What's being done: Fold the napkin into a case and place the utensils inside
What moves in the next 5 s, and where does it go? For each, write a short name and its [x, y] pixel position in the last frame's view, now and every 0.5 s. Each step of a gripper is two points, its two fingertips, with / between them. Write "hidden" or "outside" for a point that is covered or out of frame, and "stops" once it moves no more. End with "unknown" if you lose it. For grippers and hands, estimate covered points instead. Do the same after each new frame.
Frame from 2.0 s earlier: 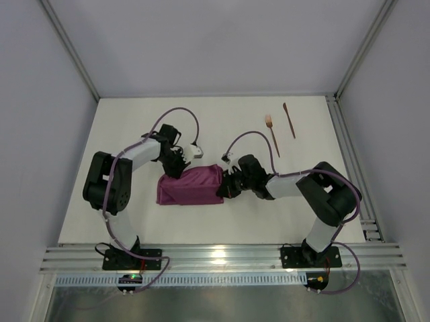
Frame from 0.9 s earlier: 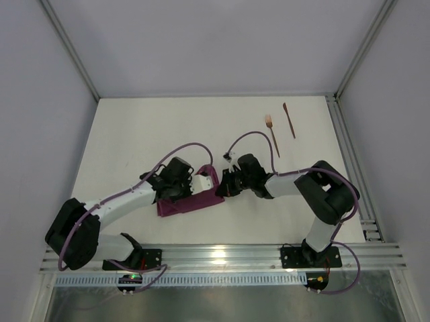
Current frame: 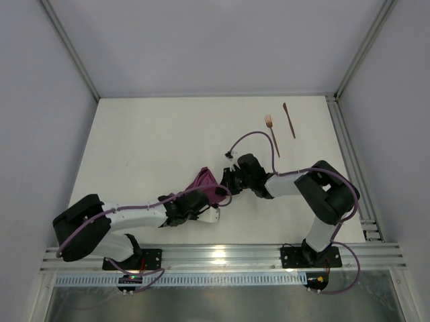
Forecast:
robot's left gripper: [184, 202]/[184, 203] [183, 200]/[183, 200] [183, 199]/[183, 200] [184, 199]/[184, 200] [182, 199]/[182, 199] [180, 196]/[180, 196] [181, 187]/[182, 193] [188, 182]/[189, 190] [190, 203]/[190, 209] [191, 198]/[192, 204] [192, 195]/[193, 200]
robot's right gripper: [216, 192]/[216, 192] [216, 188]/[219, 186] [211, 174]/[221, 167] [205, 178]/[213, 172] [206, 183]/[208, 181] [213, 189]/[213, 189] [213, 188]/[213, 188] [213, 188]/[213, 188] [212, 187]/[212, 187] [208, 191]/[208, 191] [212, 201]/[214, 199]

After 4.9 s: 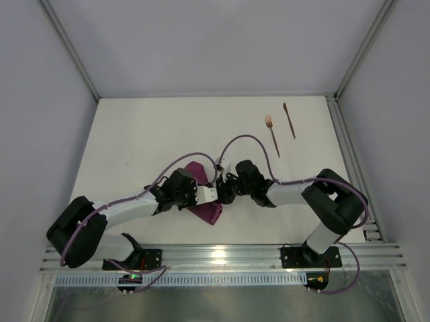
robot's right gripper: [210, 198]/[211, 198] [228, 194]/[237, 188] [220, 180]/[227, 172] [217, 193]/[222, 184] [213, 187]/[220, 176] [213, 173]/[221, 166] [208, 177]/[215, 172] [204, 180]/[209, 177] [207, 183]/[207, 183] [205, 186]/[205, 186] [199, 188]/[199, 188]

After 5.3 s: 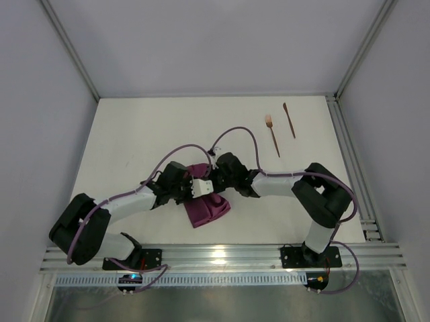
robot's left gripper: [190, 190]/[192, 196] [189, 190]/[191, 199] [183, 182]/[186, 189] [182, 182]/[185, 185] [187, 185]/[188, 185] [187, 186]/[187, 186] [186, 186]/[186, 186] [179, 178]/[184, 182] [182, 159]/[193, 166] [187, 165]/[194, 169] [188, 171]/[188, 171]
robot's right gripper: [203, 188]/[203, 188] [213, 185]/[213, 185] [216, 182]/[216, 182] [213, 177]/[213, 177] [207, 180]/[207, 180] [200, 186]/[200, 186] [195, 193]/[196, 192] [197, 192]/[198, 192] [197, 191]/[198, 191] [197, 191]/[198, 191] [197, 193]/[202, 188]

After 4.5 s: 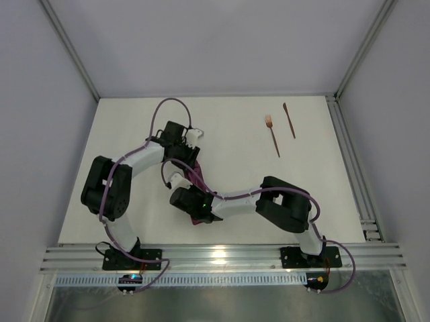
robot's left gripper: [187, 165]/[194, 169] [188, 171]/[188, 171] [188, 170]/[188, 170] [188, 171]/[188, 171] [188, 171]/[188, 171] [188, 171]/[188, 171] [185, 170]/[185, 170] [183, 172]/[183, 172] stops
robot's right gripper: [197, 191]/[198, 191] [197, 193]/[202, 188] [191, 194]/[200, 184] [214, 200]/[229, 192] [209, 205]/[222, 198] [212, 202]/[215, 201] [213, 196]/[213, 196] [210, 201]/[210, 201] [200, 217]/[203, 208] [207, 197]/[215, 188] [212, 206]/[218, 201]

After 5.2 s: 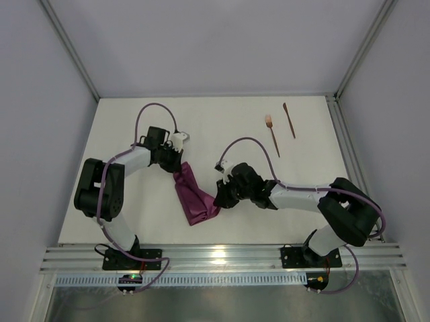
robot's left gripper: [181, 170]/[181, 170] [178, 167]/[183, 170] [174, 156]/[182, 163] [185, 193]/[187, 201] [187, 193]/[188, 204] [188, 194]/[189, 204] [189, 194]/[190, 204] [188, 193]/[190, 203] [180, 167]/[189, 180] [179, 162]/[194, 177] [182, 165]/[184, 167]
robot's right gripper: [214, 204]/[215, 203] [209, 198]/[209, 198] [214, 198]/[214, 198] [212, 198]/[212, 198] [211, 198]/[211, 198] [203, 203]/[204, 201] [197, 208]/[201, 205] [196, 213]/[198, 212] stops

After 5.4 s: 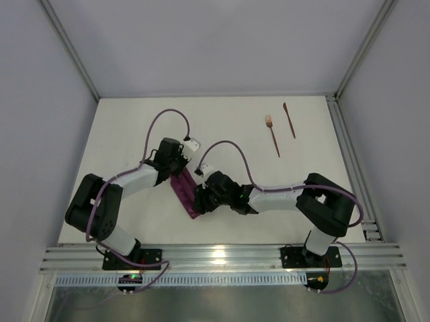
purple cloth napkin: [189, 192] [191, 198] [190, 201] [184, 205] [181, 204] [193, 200] [215, 194] [226, 191] [228, 191] [232, 192] [236, 192]
robot's left gripper: [180, 166]/[180, 166] [179, 171]/[179, 171] [175, 175]/[175, 175] [174, 176]/[174, 176] [172, 175]/[172, 175] [172, 165]/[178, 171] [192, 187]/[196, 206] [202, 201]/[201, 220] [204, 203]/[203, 213] [206, 204]/[205, 212] [207, 206]/[206, 209]
robot's right gripper: [193, 208]/[199, 203] [194, 182]/[202, 178] [189, 191]/[195, 189] [181, 196]/[185, 195] [182, 196]/[182, 196] [200, 193]/[200, 193] [229, 194]/[229, 194] [233, 191]/[235, 192] [243, 203]/[250, 204] [234, 214]/[235, 214] [231, 212]/[231, 212]

